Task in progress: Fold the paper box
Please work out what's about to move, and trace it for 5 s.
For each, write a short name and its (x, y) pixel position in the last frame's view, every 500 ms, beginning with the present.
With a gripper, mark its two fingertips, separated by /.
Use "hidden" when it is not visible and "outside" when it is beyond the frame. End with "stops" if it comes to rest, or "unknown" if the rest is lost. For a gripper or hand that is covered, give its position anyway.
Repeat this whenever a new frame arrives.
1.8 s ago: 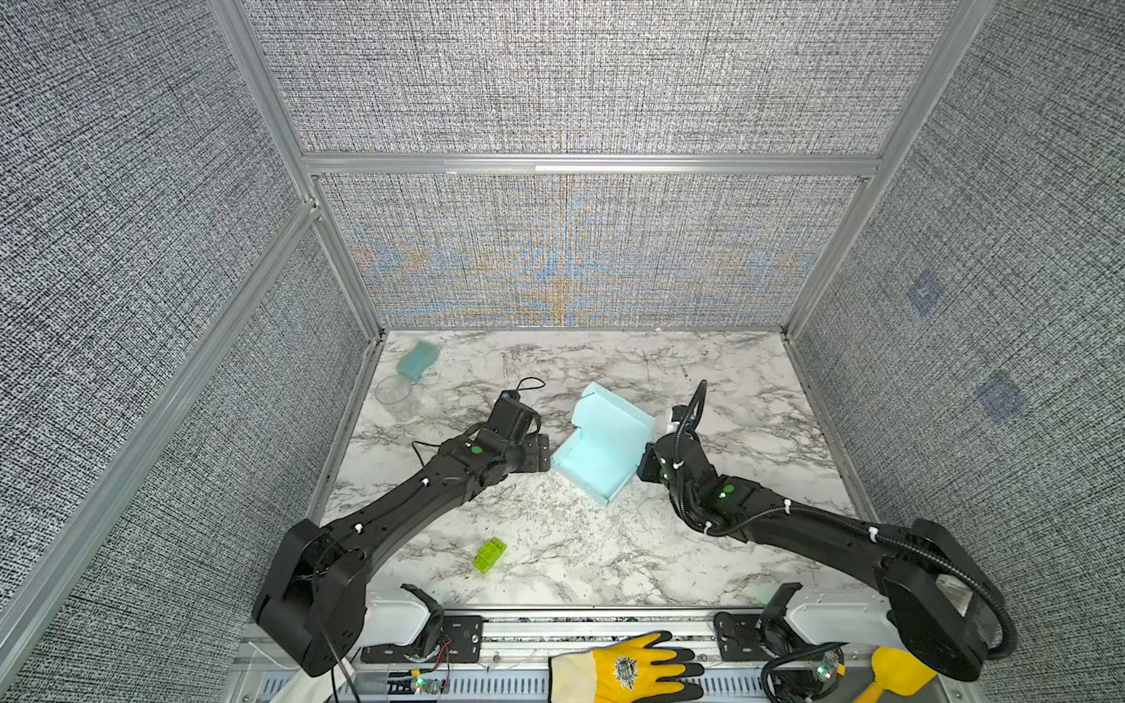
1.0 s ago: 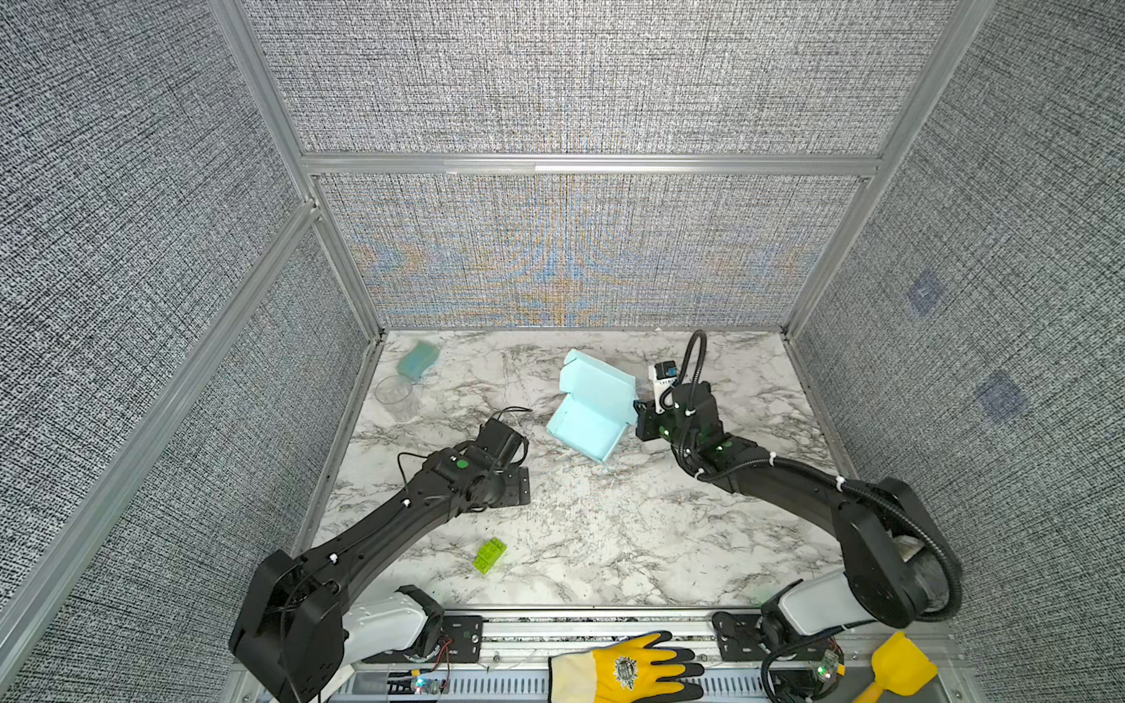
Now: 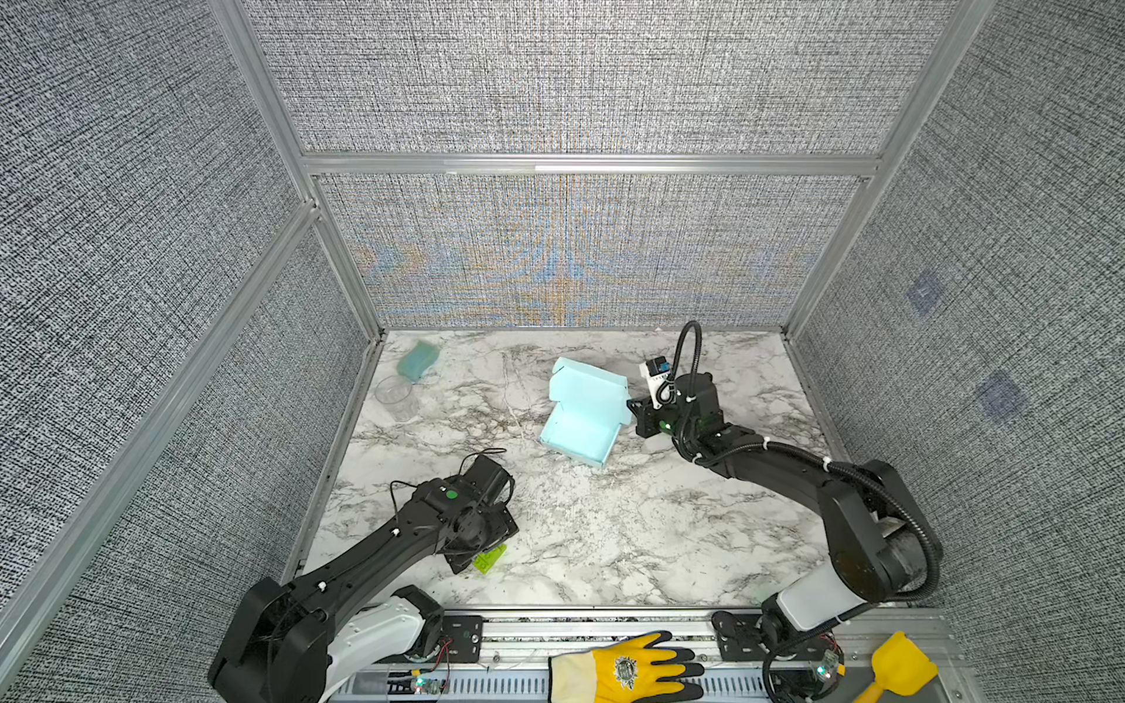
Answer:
small green block: (490, 555) (490, 555) (493, 551) (494, 540) hidden hidden hidden hidden (574, 443) stops
robot's left gripper: (471, 558)/(508, 533) (480, 560)/(500, 542) (484, 557)/(498, 545) (485, 543)/(498, 533) (509, 479)/(522, 473) (555, 426)/(569, 424) (564, 433)/(577, 433) (561, 436)/(589, 436) (530, 409)/(559, 406) (527, 387)/(553, 387) (545, 389)/(556, 391)

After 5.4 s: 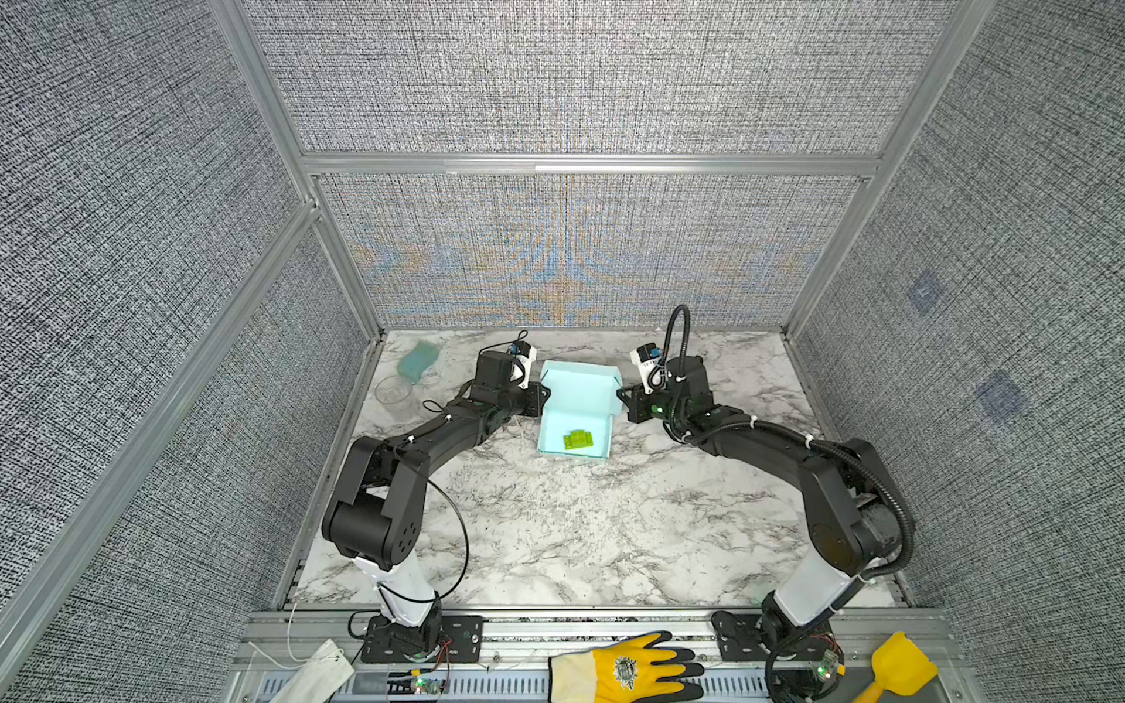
light blue paper box: (578, 411) (575, 413) (572, 415) (575, 413) (572, 410) (569, 414) (567, 425) (563, 434) stops
robot's left gripper: (543, 392)/(550, 392) (540, 397)/(543, 397) (539, 397)/(542, 396) (538, 395)/(541, 395) (536, 393)/(539, 393) (535, 399)/(538, 399) (532, 413)/(538, 414) (527, 420)/(543, 422) (516, 435)/(539, 437) (487, 453)/(507, 449) (503, 436)/(520, 432)
robot's right gripper: (618, 392)/(618, 392) (613, 393)/(613, 393) (612, 394)/(612, 394) (611, 390)/(612, 390) (608, 389)/(609, 389) (603, 396)/(604, 396) (600, 408)/(601, 408) stops

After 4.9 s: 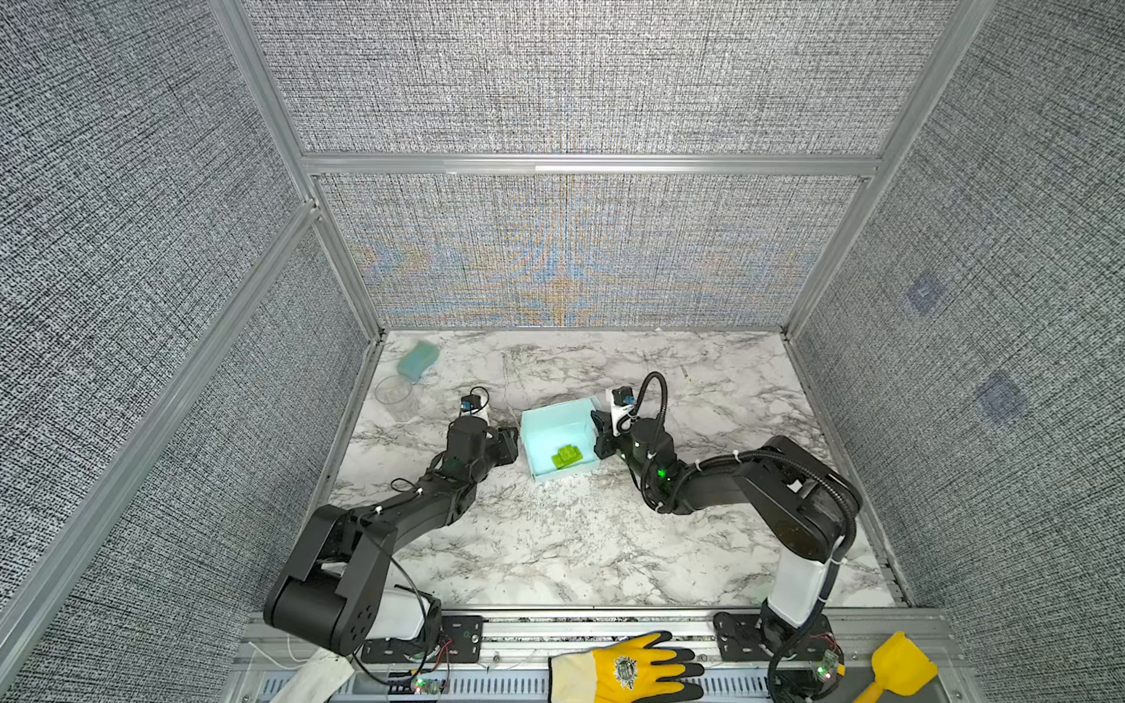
light blue paper box: (561, 439) (564, 441) (566, 448) (568, 455) (563, 463) stops
robot's left gripper: (499, 435)/(516, 431) (516, 452)/(531, 449) (514, 459)/(529, 455) (510, 451)/(525, 447) (507, 439)/(523, 435) (511, 435)/(527, 430) (536, 436)/(554, 437) (559, 466)/(576, 471) (557, 464)/(575, 468) (541, 454)/(565, 454) (529, 434)/(569, 418)
robot's right gripper: (593, 413)/(593, 413) (590, 413)/(591, 413) (593, 427)/(594, 427) (594, 438)/(594, 438) (588, 450)/(592, 447) (598, 473)/(616, 461) (627, 472)/(648, 467) (647, 461)/(669, 462) (631, 451)/(653, 451) (617, 440)/(638, 439) (614, 424)/(636, 426)

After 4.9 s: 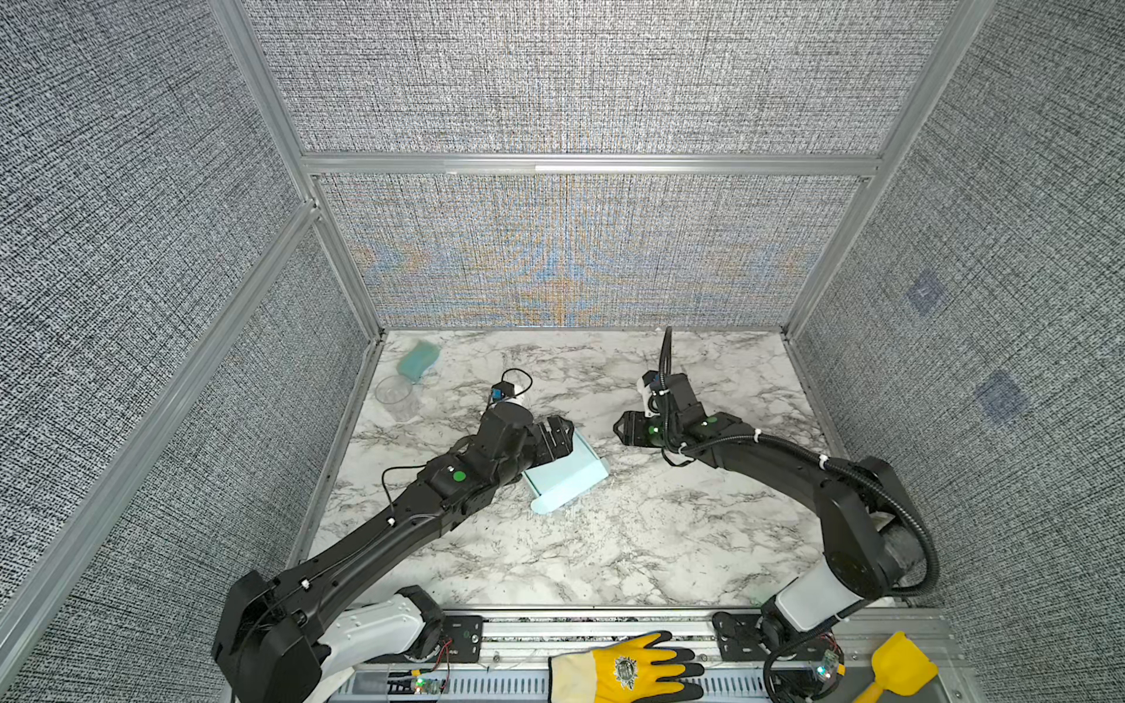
robot's left gripper: (531, 439)/(571, 425) (521, 441)/(559, 416) (520, 444)/(553, 415) (501, 454)/(534, 430) (521, 484)/(553, 466) (526, 467)/(557, 449) (526, 447)/(559, 433) (524, 482)/(554, 472) (529, 477)/(557, 469) stops
robot's right gripper: (615, 428)/(637, 430) (618, 419)/(640, 422) (630, 406)/(653, 408) (623, 413)/(645, 414) (598, 445)/(620, 442) (596, 450)/(617, 448) (604, 459)/(625, 458) (605, 478)/(625, 479) (600, 477)/(616, 479) (596, 475)/(610, 476) (599, 468)/(618, 467)

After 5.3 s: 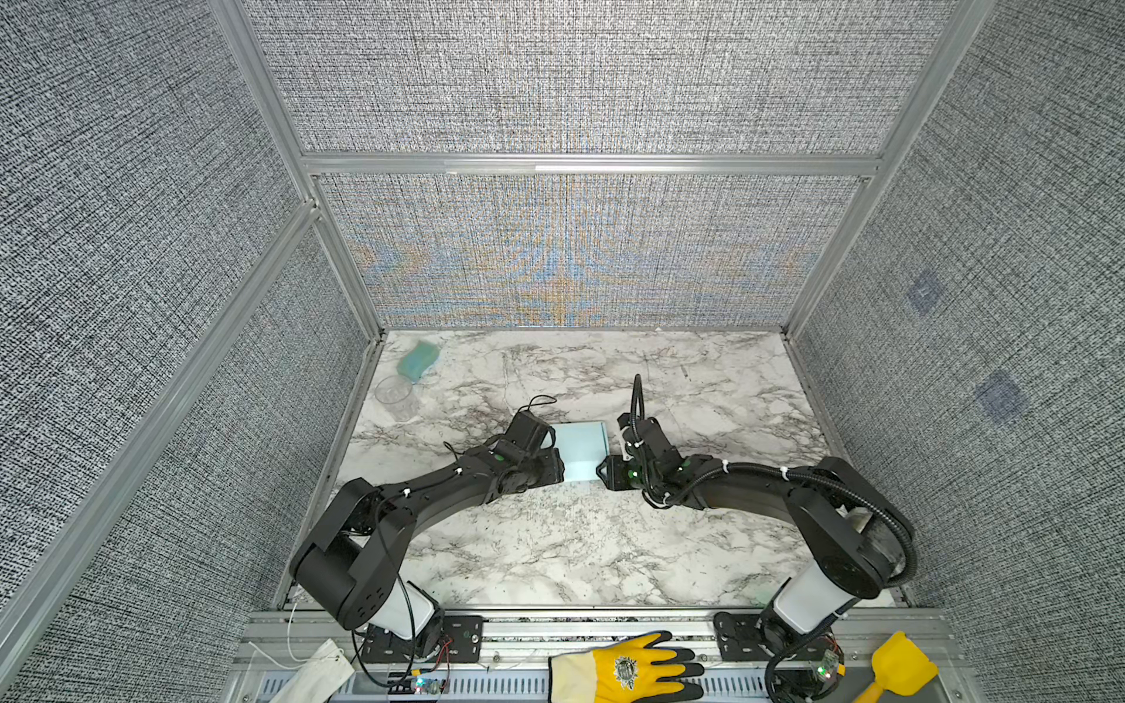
robot's left gripper: (538, 473)/(563, 468) (548, 465)/(572, 461) (525, 453)/(558, 448) (517, 465)/(547, 461) (531, 459)/(557, 457) (536, 454)/(560, 452) (542, 458)/(565, 456) (543, 469)/(567, 467) stops

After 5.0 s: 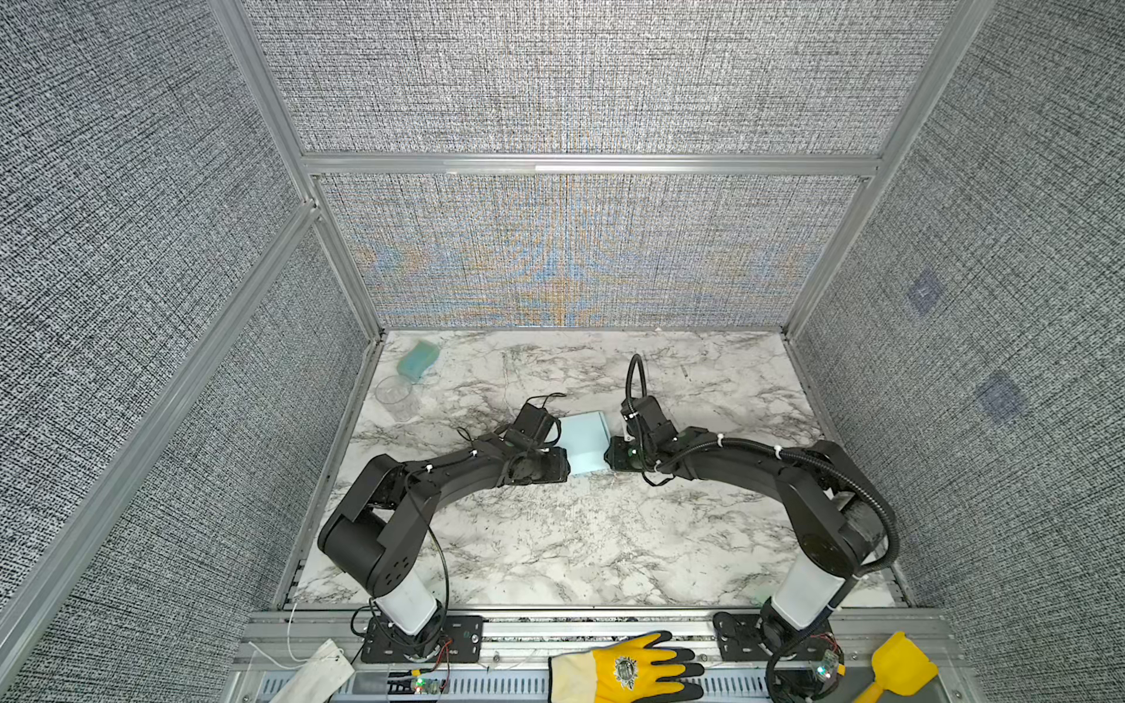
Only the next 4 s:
robot's left gripper: (547, 472)/(569, 470) (548, 469)/(571, 469) (538, 464)/(565, 463) (537, 437)/(565, 437) (557, 407)/(580, 411) (575, 415)/(594, 423) stops

